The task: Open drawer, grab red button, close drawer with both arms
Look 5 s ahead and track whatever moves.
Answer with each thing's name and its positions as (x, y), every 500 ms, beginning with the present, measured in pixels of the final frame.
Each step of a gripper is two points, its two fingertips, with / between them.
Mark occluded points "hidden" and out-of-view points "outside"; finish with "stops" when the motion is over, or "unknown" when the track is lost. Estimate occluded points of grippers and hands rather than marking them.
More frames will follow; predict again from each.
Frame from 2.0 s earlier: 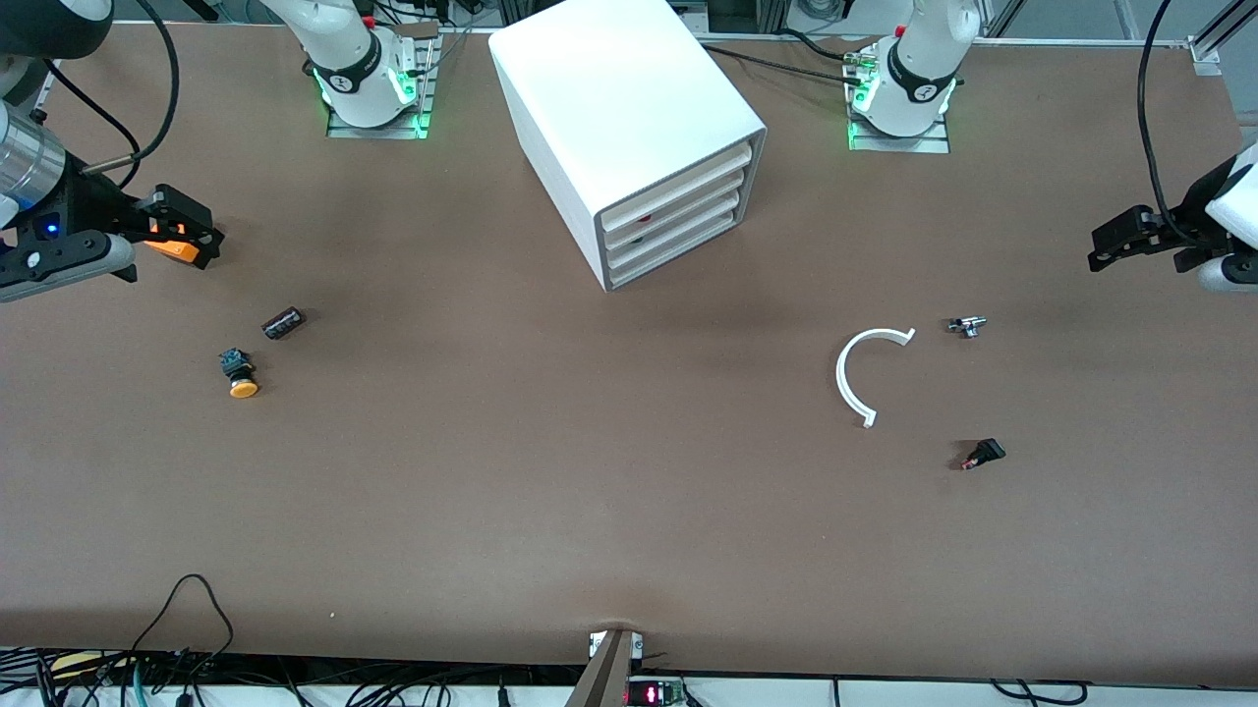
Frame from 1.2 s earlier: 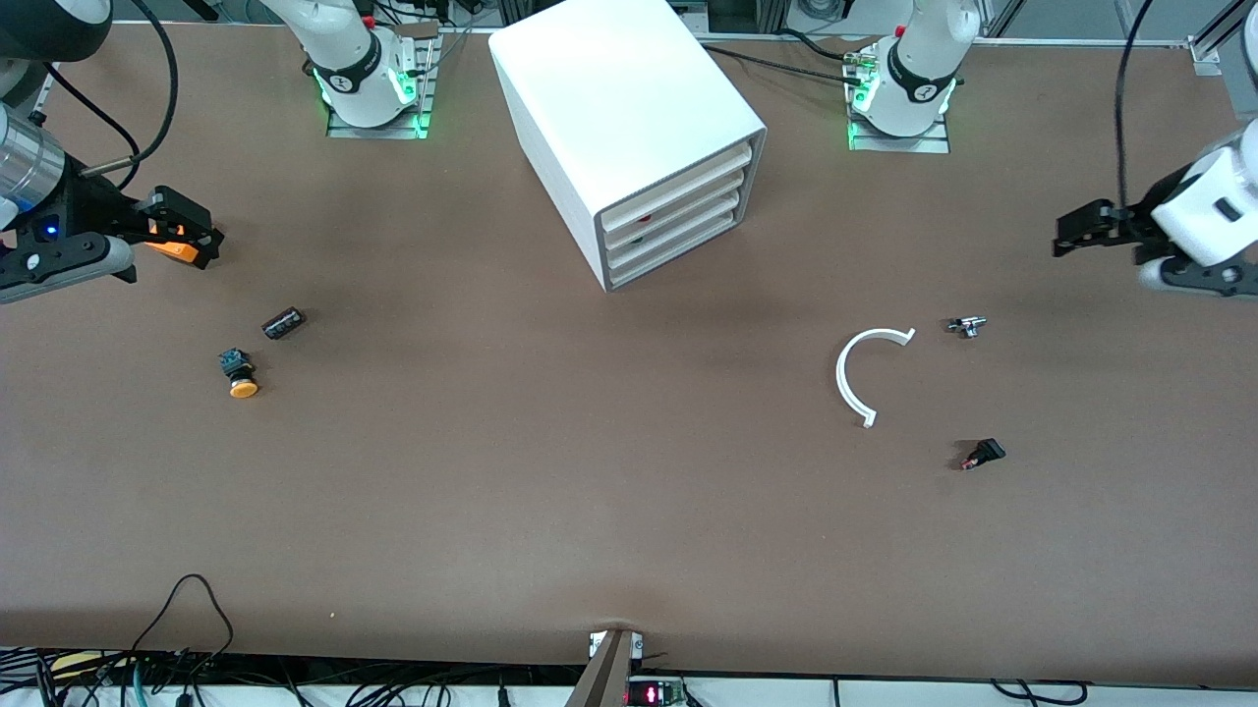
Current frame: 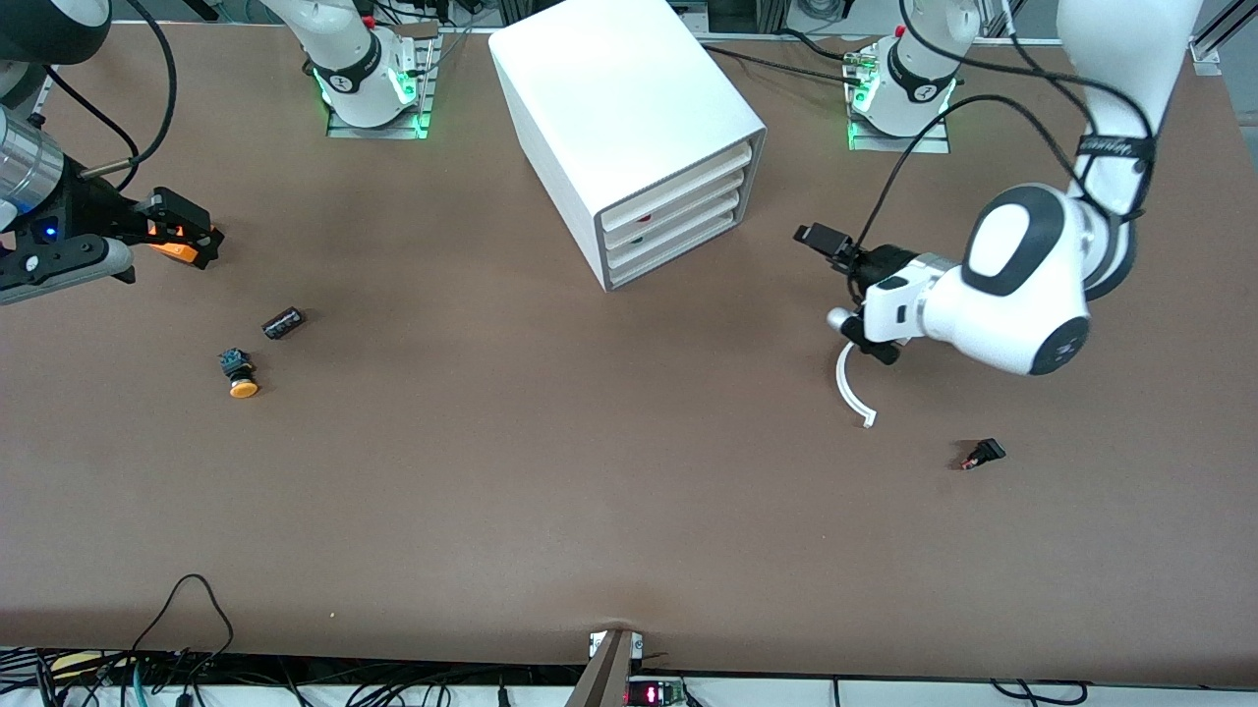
white drawer: (657, 171) (657, 171) (657, 171) (657, 171) (657, 171) (657, 171) (657, 171) (658, 175) (667, 192) (679, 211) (692, 232)
red push button: hidden hidden hidden hidden hidden hidden hidden hidden (658, 219) (676, 232) (692, 252)
robot's left gripper: (798, 233)/(832, 261) (753, 233)/(771, 263) (725, 229)/(728, 253) (697, 210)/(697, 230) (695, 204)/(694, 221) (680, 198)/(679, 209) (677, 201)/(677, 205) (680, 204)/(679, 208) (689, 219)/(689, 223) (706, 238)/(706, 242) (720, 257)/(719, 261)
robot's right gripper: (135, 275)/(211, 254) (135, 275)/(210, 254) (134, 275)/(209, 254) (133, 275)/(209, 254) (149, 292)/(221, 271) (140, 296)/(214, 275) (151, 313)/(224, 292) (181, 320)/(250, 297) (215, 319)/(283, 293) (319, 326)/(386, 306) (444, 321)/(509, 313)

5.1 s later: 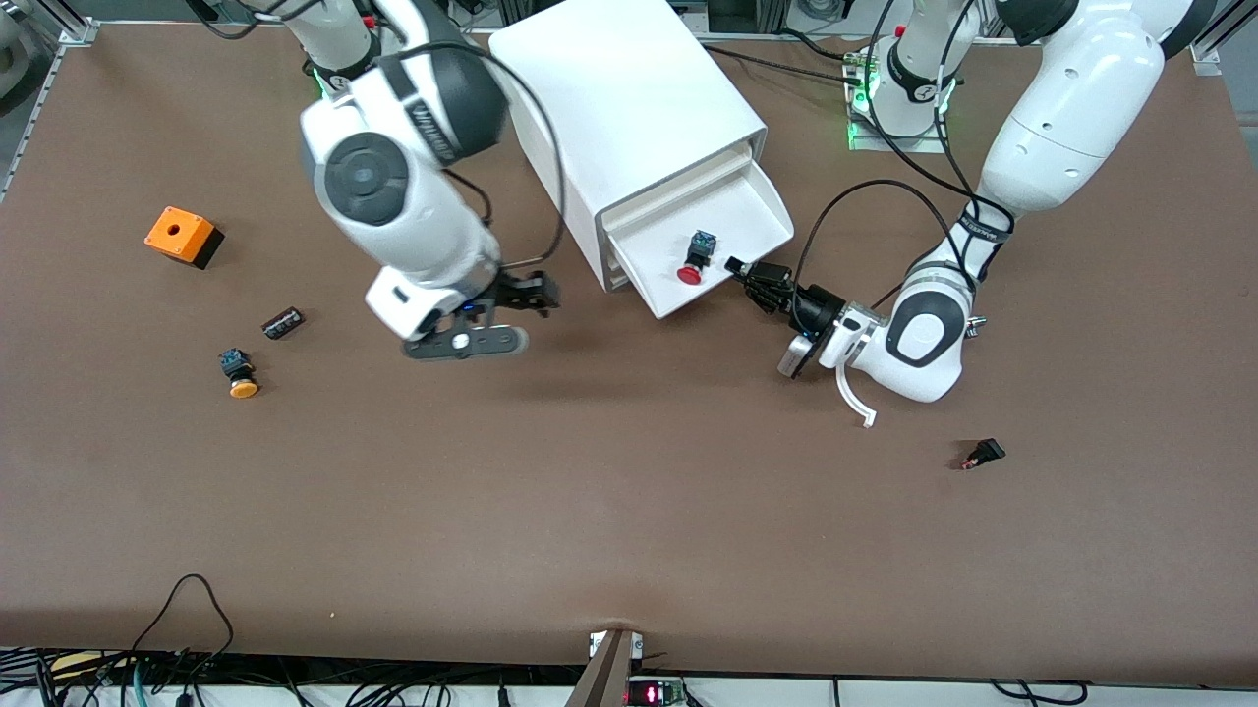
red push button: (696, 257) (695, 259) (694, 260) (694, 261) (694, 261) (694, 262) hidden hidden hidden (378, 341) (310, 304)
robot's left gripper: (726, 263)/(725, 267) (755, 271)/(757, 285) (844, 290)/(854, 309) (897, 295)/(924, 315) (959, 302)/(1005, 326) (1012, 316)/(1076, 326) (1045, 310)/(1118, 304) (1062, 308)/(1139, 301) (1063, 304)/(1141, 298) (1060, 285)/(1144, 281) (1030, 279)/(1110, 270)
robot's right gripper: (477, 316)/(542, 312) (571, 285)/(631, 292) (637, 247)/(694, 264) (671, 237)/(723, 257) (676, 250)/(715, 265) (684, 256)/(708, 265) (681, 262)/(705, 271) (626, 271)/(654, 278) (495, 307)/(525, 307) (350, 339)/(379, 333) (281, 283)/(307, 276)

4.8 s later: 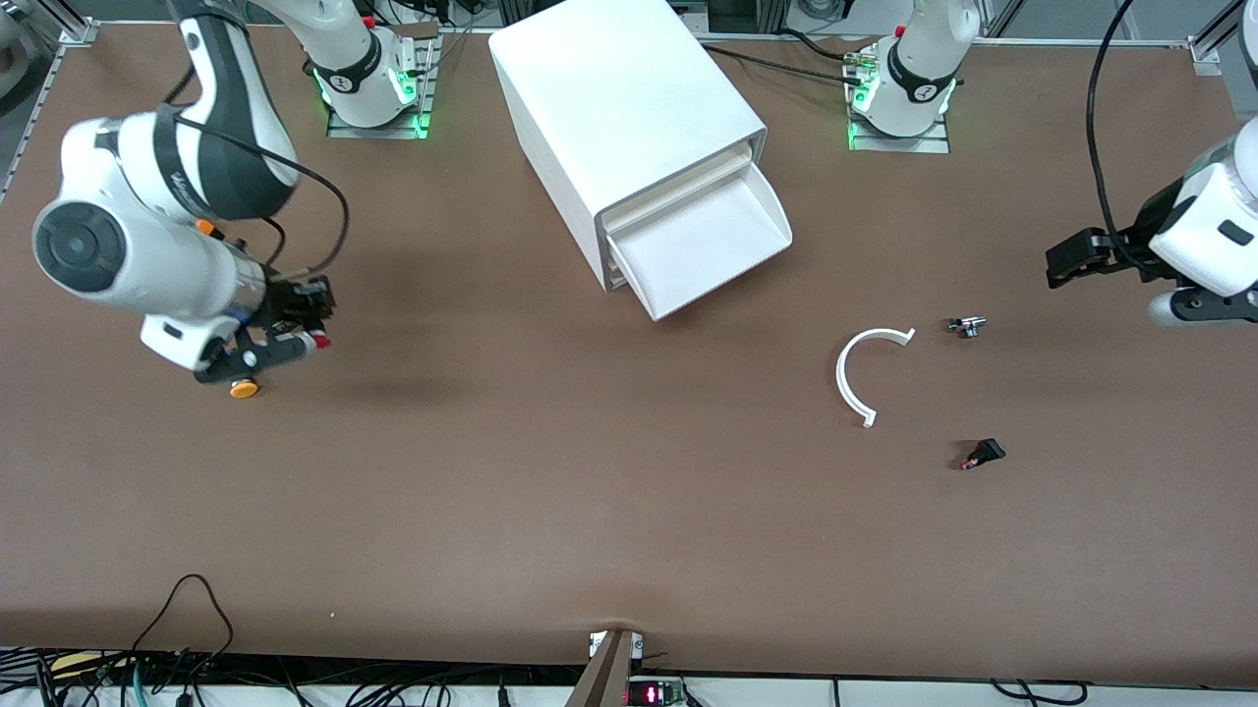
white drawer: (696, 238) (696, 238) (696, 238) (696, 238) (696, 238) (690, 229) (679, 212) (671, 197) (662, 181) (657, 171) (657, 171)
red push button: (314, 328) (305, 276) (332, 279) stops
robot's left gripper: (1051, 280)/(1135, 275) (981, 294)/(1056, 288) (889, 302)/(955, 294) (790, 306)/(843, 287) (743, 314)/(788, 293) (717, 301)/(760, 278) (685, 276)/(728, 252) (654, 245)/(698, 223) (652, 243)/(695, 220) (660, 255)/(704, 232) (703, 288)/(750, 269)
robot's right gripper: (295, 315)/(323, 307) (291, 267)/(314, 262) (318, 273)/(340, 268) (306, 286)/(348, 278) (269, 298)/(326, 285) (176, 299)/(250, 273) (127, 291)/(206, 259) (126, 297)/(205, 266) (119, 299)/(197, 268) stops

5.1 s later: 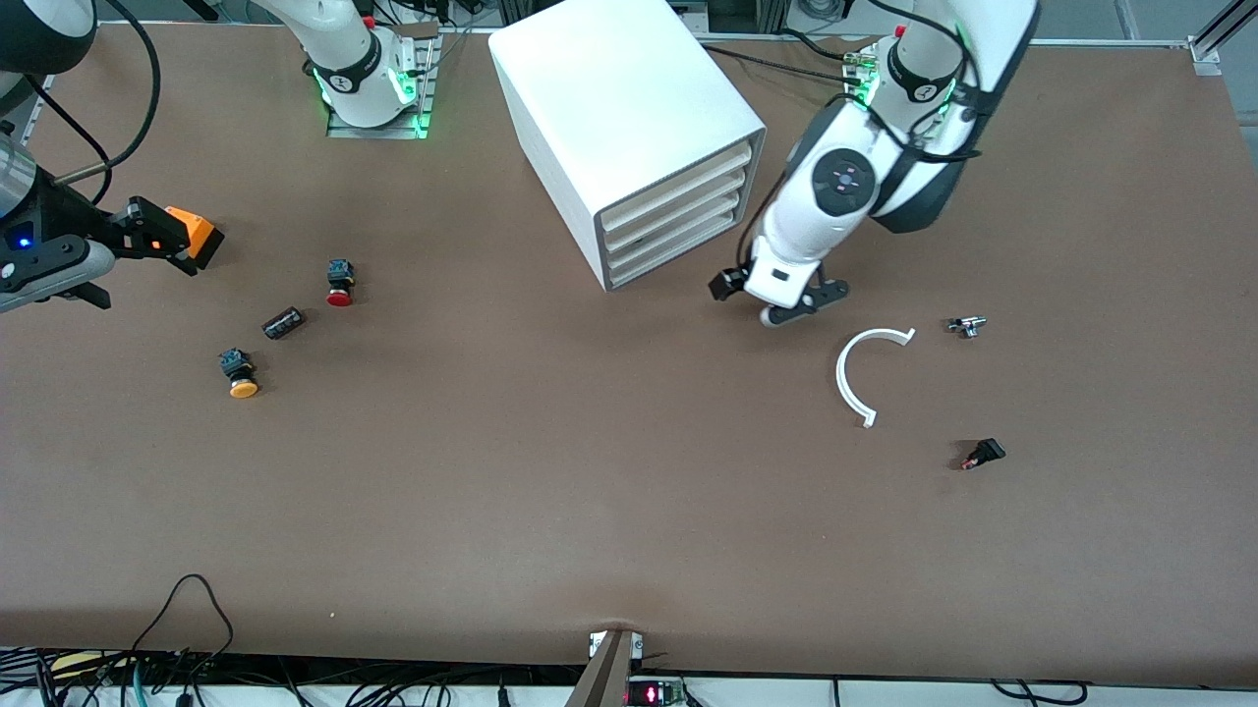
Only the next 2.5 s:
robot's left gripper: (722, 295)/(770, 276) (791, 306)/(844, 290) (873, 303)/(931, 291) (980, 294)/(1045, 286) (1046, 259)/(1121, 251) (1091, 237)/(1171, 230)

